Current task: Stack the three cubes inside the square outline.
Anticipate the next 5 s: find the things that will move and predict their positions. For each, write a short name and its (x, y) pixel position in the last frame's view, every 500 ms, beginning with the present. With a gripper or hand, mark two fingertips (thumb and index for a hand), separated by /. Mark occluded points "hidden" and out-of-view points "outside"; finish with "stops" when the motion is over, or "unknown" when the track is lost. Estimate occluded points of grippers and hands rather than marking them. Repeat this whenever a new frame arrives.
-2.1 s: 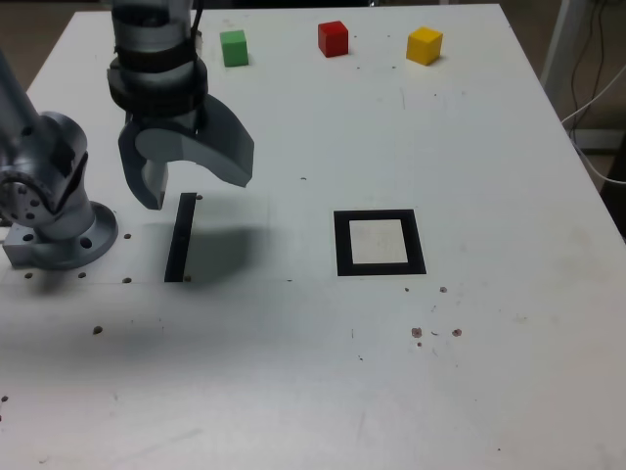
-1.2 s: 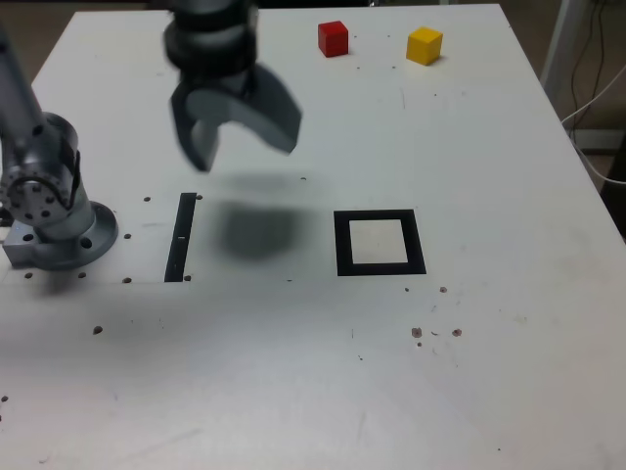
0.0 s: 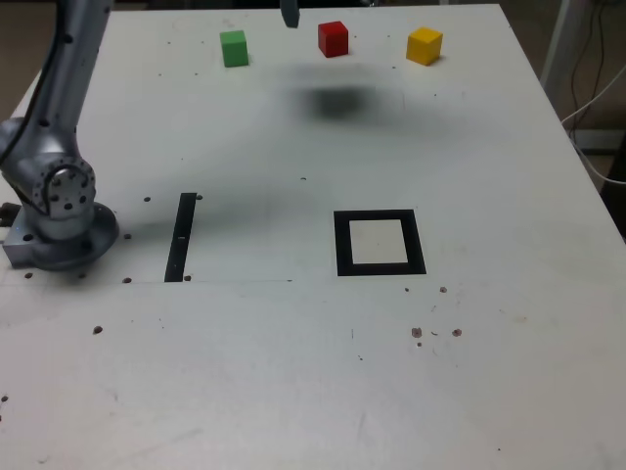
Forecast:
red cube: (333, 39) (333, 39) (333, 39) (330, 40) (331, 40) (335, 39) (340, 48) (344, 63) (348, 77) (356, 135) (365, 203)
gripper: (369, 18)/(300, 15) (358, 24)/(299, 24) (366, 37)/(313, 38) (352, 58)/(316, 57) (349, 48)/(327, 49) (345, 46)/(334, 46) (363, 23)/(350, 24) (356, 37)/(344, 36) (368, 83)/(354, 84) (345, 177)/(330, 176) (369, 223)/(352, 220)

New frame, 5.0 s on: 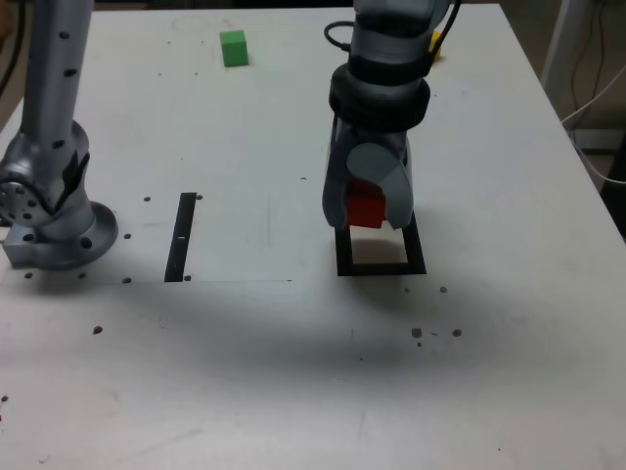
red cube: (365, 203) (370, 217) (375, 232) (379, 241) stops
gripper: (369, 223)/(352, 220) (382, 241)/(360, 238) (433, 264)/(360, 252) (441, 260)/(353, 244) (422, 199)/(334, 184) (440, 107)/(360, 96) (451, 69)/(378, 53) (469, 16)/(401, 9) (465, 23)/(406, 5) (468, 48)/(414, 29) (462, 48)/(426, 38)

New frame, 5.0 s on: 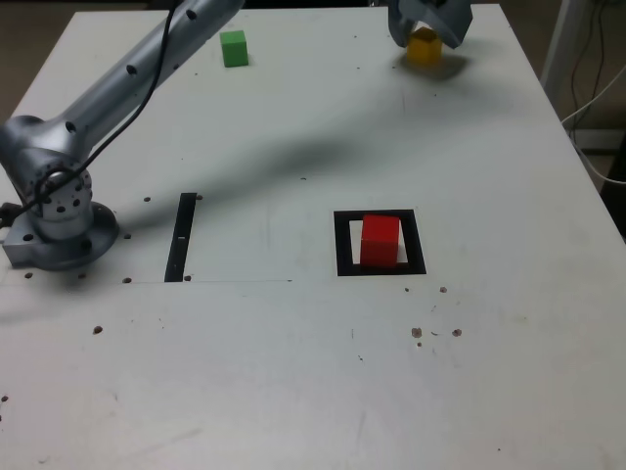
yellow cube: (424, 46) (423, 47) (422, 47) (406, 34) (413, 54) (385, 121) (358, 187) (369, 212) (377, 210) (382, 215) (381, 214)
gripper: (460, 48)/(426, 38) (442, 53)/(424, 48) (443, 54)/(427, 49) (424, 34)/(405, 29) (432, 65)/(409, 63) (324, 136)/(297, 134) (365, 202)/(338, 199) (381, 223)/(354, 219) (392, 220)/(365, 216) (407, 228)/(373, 223) (451, 222)/(360, 208)

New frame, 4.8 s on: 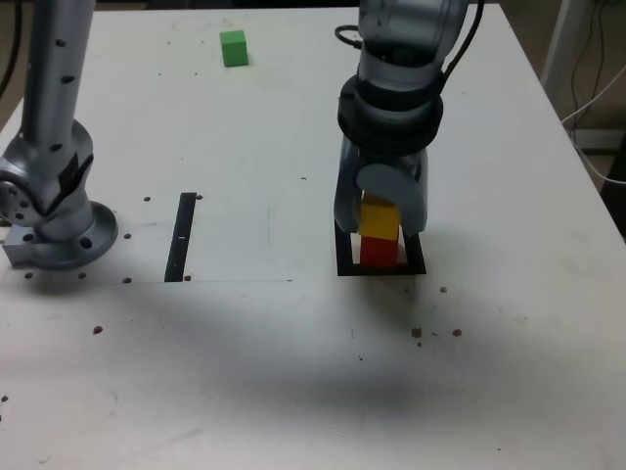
green cube: (234, 49) (234, 49) (234, 49) (234, 49) (234, 49) (234, 49) (234, 49) (232, 49) (239, 47) (265, 41) (291, 35)
gripper: (437, 230)/(362, 218) (448, 217)/(356, 204) (392, 108)/(302, 97) (354, 16)/(274, 18) outside (264, 23)/(204, 19) (256, 46)/(205, 38) (249, 58)/(211, 51) (235, 60)/(216, 57) (249, 22)/(241, 22) (289, 37)/(279, 35)

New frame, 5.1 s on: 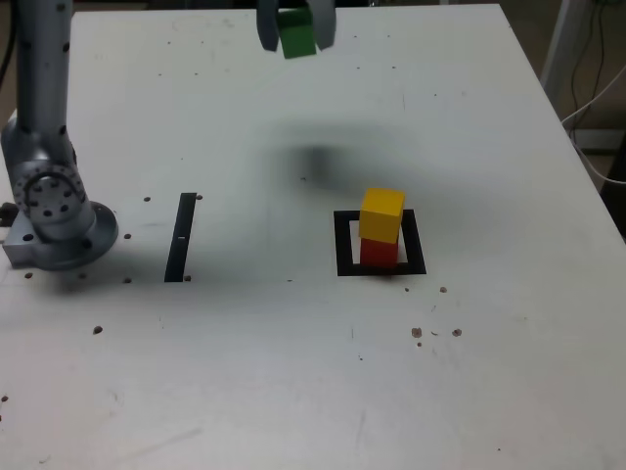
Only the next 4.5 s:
green cube: (296, 33) (323, 83) (349, 138) (365, 167) (373, 175) (382, 186) (388, 194) stops
human hand: outside outside outside outside outside (9, 103)/(31, 103) (3, 82)/(25, 85) (13, 53)/(35, 52) (27, 70)/(50, 70) outside
gripper: (297, 48)/(288, 46) (311, 108)/(301, 106) (343, 156)/(332, 153) (367, 186)/(355, 183) (384, 196)/(358, 188) (440, 217)/(354, 189) (443, 214)/(351, 181) (396, 172)/(297, 144) (259, 185)/(167, 146) (216, 196)/(124, 167)

